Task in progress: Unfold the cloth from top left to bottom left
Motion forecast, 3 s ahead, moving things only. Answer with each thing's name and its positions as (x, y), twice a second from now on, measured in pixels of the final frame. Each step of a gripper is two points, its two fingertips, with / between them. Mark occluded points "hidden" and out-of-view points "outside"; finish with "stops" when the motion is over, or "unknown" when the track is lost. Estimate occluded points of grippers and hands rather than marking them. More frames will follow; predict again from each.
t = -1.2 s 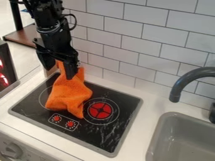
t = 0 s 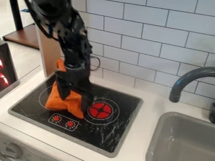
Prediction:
orange cloth: (68, 92) (68, 91) (69, 91) (60, 93) (46, 97) (37, 103) (38, 102)
black robot gripper: (63, 99)/(84, 113) (67, 98)/(81, 108) (70, 98)/(78, 103) (49, 96)/(54, 99) (12, 93)/(17, 95) (1, 119)/(5, 121) (2, 120)/(5, 122)

